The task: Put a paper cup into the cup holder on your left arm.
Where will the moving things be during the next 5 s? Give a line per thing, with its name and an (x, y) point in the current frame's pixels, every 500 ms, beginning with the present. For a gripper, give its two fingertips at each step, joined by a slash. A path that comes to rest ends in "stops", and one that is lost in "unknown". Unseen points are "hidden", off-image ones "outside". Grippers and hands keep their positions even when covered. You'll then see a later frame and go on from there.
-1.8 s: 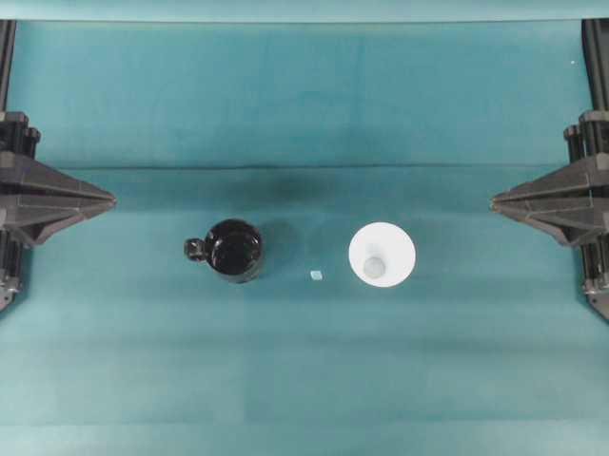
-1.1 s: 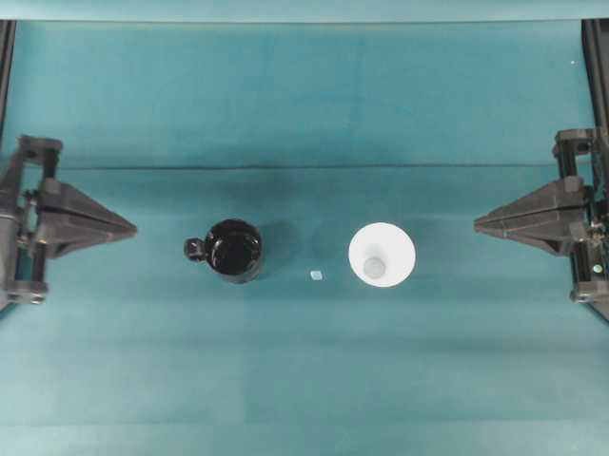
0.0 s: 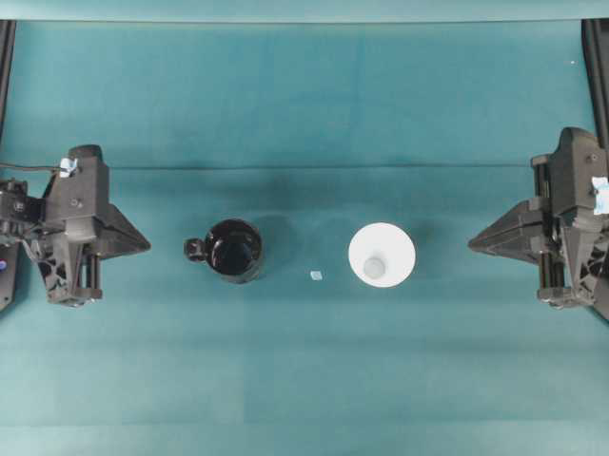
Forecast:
black cup holder with handle: (231, 250) (231, 250) (231, 250) (231, 250) (231, 250) (231, 250) (231, 250) (231, 250) (238, 249) (278, 245) (297, 240)
robot's left gripper: (150, 244)/(150, 245) (153, 234)/(154, 251) (152, 217)/(156, 269) (181, 222)/(185, 272) (192, 220)/(196, 270) (194, 221)/(199, 270) (196, 225)/(200, 265) (198, 235)/(199, 255) (202, 234)/(202, 254) (249, 225)/(249, 246) (271, 219)/(272, 240)

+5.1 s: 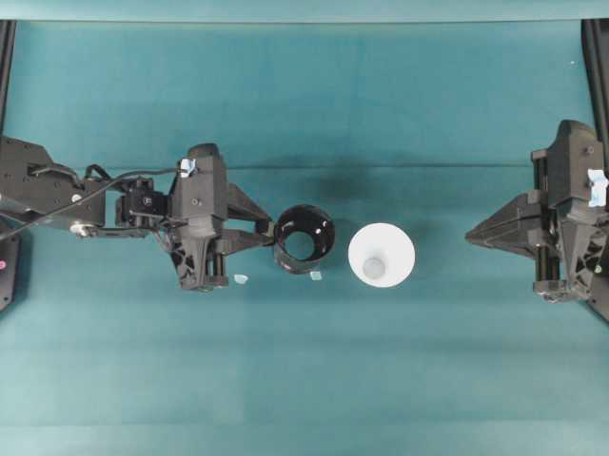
black cup holder with handle: (301, 238) (308, 237) (313, 242) (315, 247) stops
robot's left gripper: (271, 220)/(272, 240) (279, 219)/(280, 239) (288, 224)/(289, 245) (288, 230)/(289, 250) (278, 237)/(278, 257) (281, 235)/(282, 255) (282, 228)/(283, 248) (281, 211)/(282, 265) (279, 211)/(281, 265) (263, 205)/(264, 261) (238, 203)/(238, 261)
robot's right gripper: (474, 239)/(474, 237) (474, 239)/(474, 236) (475, 238)/(475, 236) (475, 238)/(475, 236) (475, 238)/(475, 236) (475, 238)/(475, 236) (476, 238)/(476, 236) (476, 238)/(476, 236) (476, 239)/(476, 236) (478, 241)/(478, 238) (436, 238)/(436, 234)

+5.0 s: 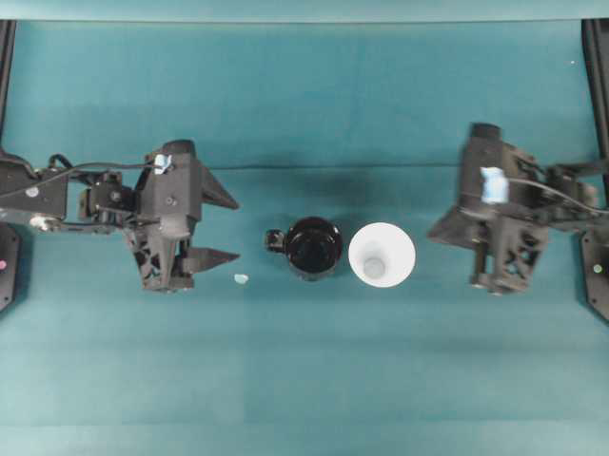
white paper cup: (382, 255) (382, 255) (382, 255) (382, 255) (382, 255) (382, 255) (378, 255) (377, 256) (390, 258) (364, 236) (335, 230)
robot's right gripper: (436, 238)/(437, 234) (397, 239)/(403, 201) (388, 252)/(399, 192) (382, 254)/(393, 198) (382, 255)/(393, 200) (383, 259)/(394, 204) (377, 234)/(380, 224) (380, 232)/(380, 232) (394, 231)/(394, 231) (367, 206)/(367, 206) (343, 197)/(343, 196)

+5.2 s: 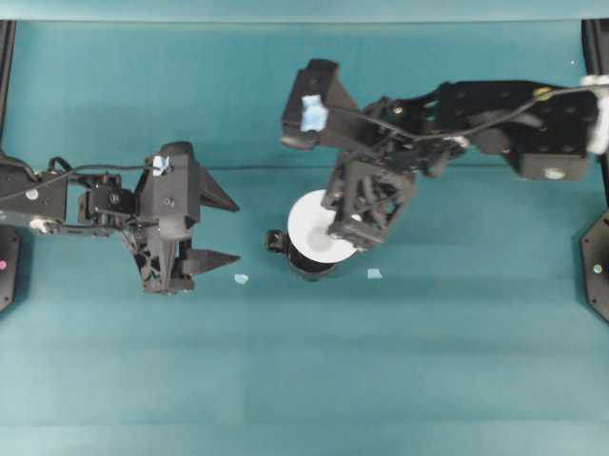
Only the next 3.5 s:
white paper cup: (324, 227) (321, 231) (318, 234) (316, 237) (314, 242) stops
robot's right gripper: (329, 197)/(329, 197) (315, 203)/(315, 203) (322, 210)/(322, 210) (322, 211)/(322, 211) (319, 219)/(322, 211) (315, 227)/(326, 199) (315, 222)/(327, 193) (313, 221)/(326, 189)

